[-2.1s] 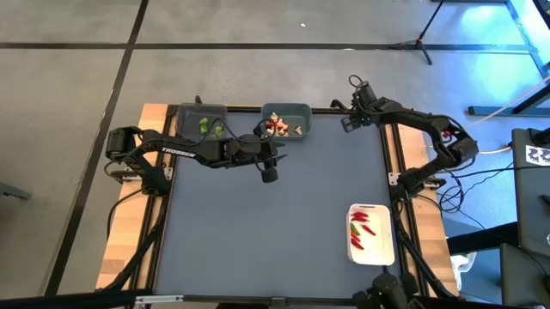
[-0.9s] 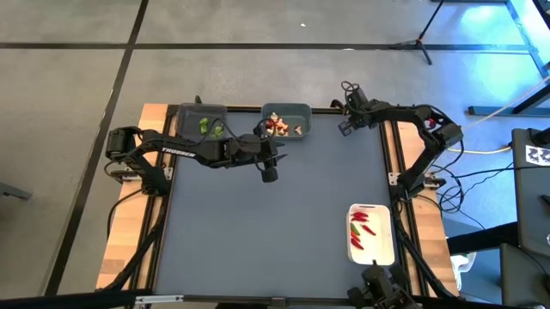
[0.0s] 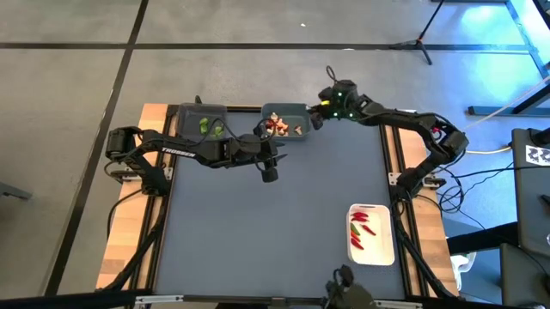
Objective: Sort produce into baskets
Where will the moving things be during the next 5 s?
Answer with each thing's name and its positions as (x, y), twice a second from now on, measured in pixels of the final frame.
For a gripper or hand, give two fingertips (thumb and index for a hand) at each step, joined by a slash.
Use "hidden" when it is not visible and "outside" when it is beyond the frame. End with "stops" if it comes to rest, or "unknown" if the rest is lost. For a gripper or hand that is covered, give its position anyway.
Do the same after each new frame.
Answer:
small red produce piece: (308, 109) (298, 114) (290, 130) stops
robot's right gripper: (309, 110)/(310, 109) (297, 117)/(298, 116) (300, 118)/(305, 112) (342, 111)/(349, 106) (360, 120)/(367, 115) (364, 119)/(370, 113) (367, 117)/(372, 111) (366, 120)/(371, 114) (365, 122)/(370, 116) (371, 116)/(373, 113) (367, 112)/(369, 109)

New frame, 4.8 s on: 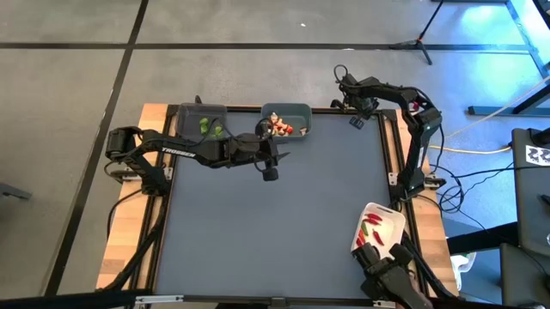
white tray: (378, 234) (378, 236) (378, 236) (378, 235) (378, 233) (379, 232) (378, 233) (374, 235) (359, 245) (355, 251) (353, 251)
human hand: outside outside (368, 302)/(382, 306) (372, 292)/(387, 300) (376, 287)/(392, 294) (378, 288)/(394, 293) (381, 290)/(394, 295) (381, 290)/(394, 295) outside outside outside
robot's right gripper: (370, 115)/(372, 113) (353, 122)/(356, 121) (358, 128)/(368, 125) (360, 120)/(371, 119) (363, 116)/(373, 116) (361, 117)/(368, 117) (363, 118)/(366, 118) (362, 119)/(365, 118) (349, 118)/(352, 117) (350, 124)/(353, 123) (348, 128)/(351, 127)

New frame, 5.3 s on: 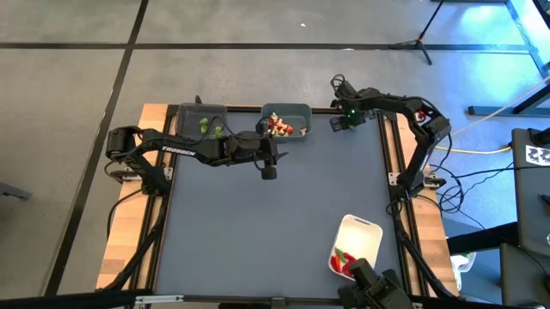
robot's left gripper: (287, 143)/(288, 152) (287, 143)/(288, 152) (287, 143)/(288, 151) (287, 143)/(288, 151) (287, 143)/(288, 152) (287, 143)/(288, 152) (287, 146)/(288, 155) (289, 154)/(290, 164) (291, 162)/(291, 171) (286, 171)/(285, 172) (284, 167)/(284, 167)
robot's right gripper: (345, 127)/(352, 125) (347, 127)/(354, 123) (346, 127)/(353, 123) (346, 127)/(347, 127) (346, 130)/(346, 130) (344, 162)/(345, 162) (343, 210)/(343, 210) (359, 239)/(359, 238) (356, 237)/(360, 229) (333, 204)/(333, 201) (325, 171)/(325, 171)

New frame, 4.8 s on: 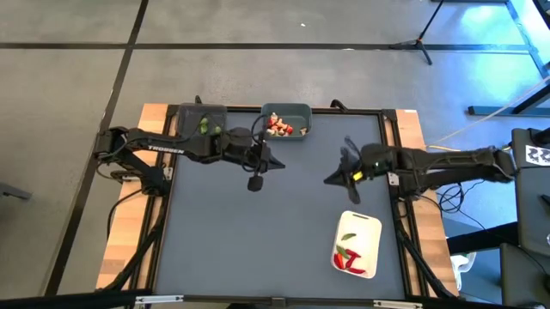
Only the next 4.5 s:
robot's left gripper: (284, 168)/(284, 168) (276, 166)/(276, 166) (249, 160)/(249, 160) (229, 162)/(229, 162) (218, 162)/(218, 162) stops
robot's right gripper: (325, 184)/(325, 184) (330, 166)/(330, 165) (338, 160)/(338, 159) (342, 156)/(342, 156) (343, 157)/(344, 156) (343, 159)/(343, 159) (343, 160)/(343, 159) (343, 160)/(343, 159) (343, 165)/(343, 164) (342, 172)/(342, 172)

